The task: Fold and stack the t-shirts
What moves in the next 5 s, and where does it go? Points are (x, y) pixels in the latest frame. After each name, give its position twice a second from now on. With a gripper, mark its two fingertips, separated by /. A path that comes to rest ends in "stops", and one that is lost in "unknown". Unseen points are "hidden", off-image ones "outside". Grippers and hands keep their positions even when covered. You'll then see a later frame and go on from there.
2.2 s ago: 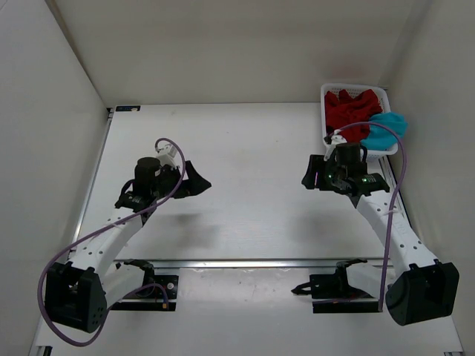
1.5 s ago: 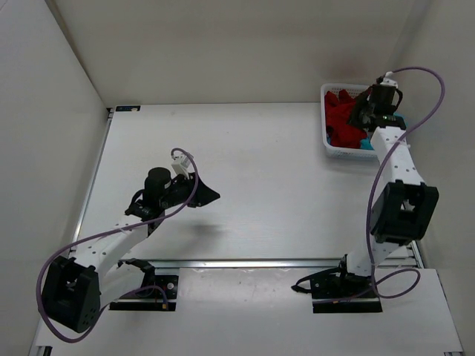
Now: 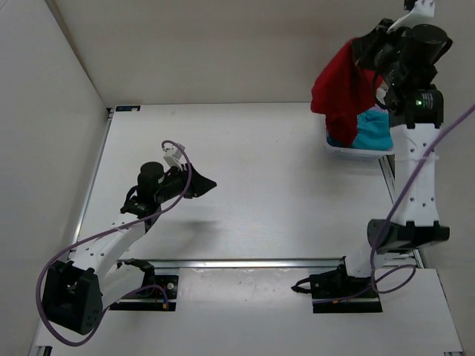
red t-shirt: (345, 89) (273, 137) (250, 178) (251, 187) (251, 186) (248, 176) (243, 166) stops
robot's left gripper: (210, 183)/(215, 183) (186, 173)/(191, 171) (194, 185)/(202, 183) (191, 222)/(204, 221) (202, 216)/(202, 216) (195, 175)/(195, 175) (178, 166)/(195, 156) (177, 213)/(184, 206) (185, 203)/(188, 197) (183, 198)/(185, 194) (185, 194)/(185, 194)
robot's right gripper: (352, 42)/(355, 42) (293, 36)/(294, 35) (281, 118)/(288, 123) (299, 176)/(305, 178) (293, 196)/(303, 200) (290, 192)/(292, 192) (281, 199)/(286, 201) (277, 212)/(283, 213) (274, 211)/(280, 212) stops

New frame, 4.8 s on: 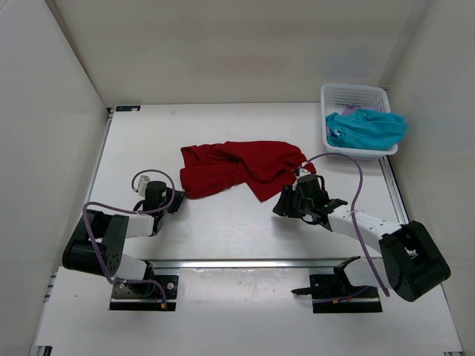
red t-shirt: (243, 166) (244, 167) (246, 168) (248, 170) (254, 180) (255, 181) (255, 181) (251, 161) (244, 142) stops
robot's left gripper: (184, 195)/(185, 193) (187, 193)/(187, 193) (193, 191)/(193, 191) (189, 191)/(189, 191) (190, 195)/(190, 195) (191, 196)/(191, 196) (190, 197)/(190, 197) (180, 134)/(180, 134) (117, 81)/(117, 81) (142, 101)/(142, 101) (158, 80)/(158, 80)
robot's right gripper: (273, 210)/(281, 211) (270, 205)/(280, 206) (258, 196)/(266, 196) (284, 213)/(286, 213) (291, 219)/(302, 221) (283, 221)/(291, 223) (289, 221)/(291, 222) (314, 134)/(317, 135) (341, 60)/(345, 60) (341, 46)/(344, 46) (310, 59)/(312, 59)

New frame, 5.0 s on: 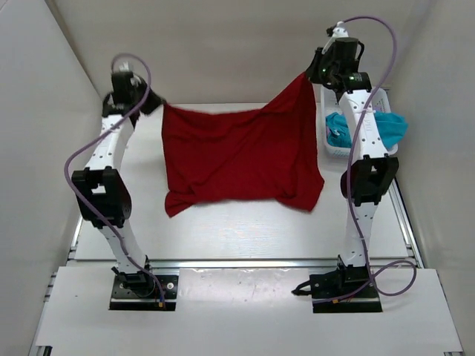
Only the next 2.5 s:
red t-shirt: (245, 154) (220, 87) (224, 134) (234, 160) (248, 137) (256, 125)
robot's left gripper: (163, 100)/(163, 100) (104, 38)/(104, 38) (137, 144)/(137, 144) (144, 167)/(144, 167) (141, 123)/(141, 123) (101, 51)/(101, 51)
robot's right gripper: (306, 71)/(308, 72) outside (316, 161)/(318, 162) (322, 155)/(325, 155) (332, 118)/(335, 117) (359, 9)/(364, 8)

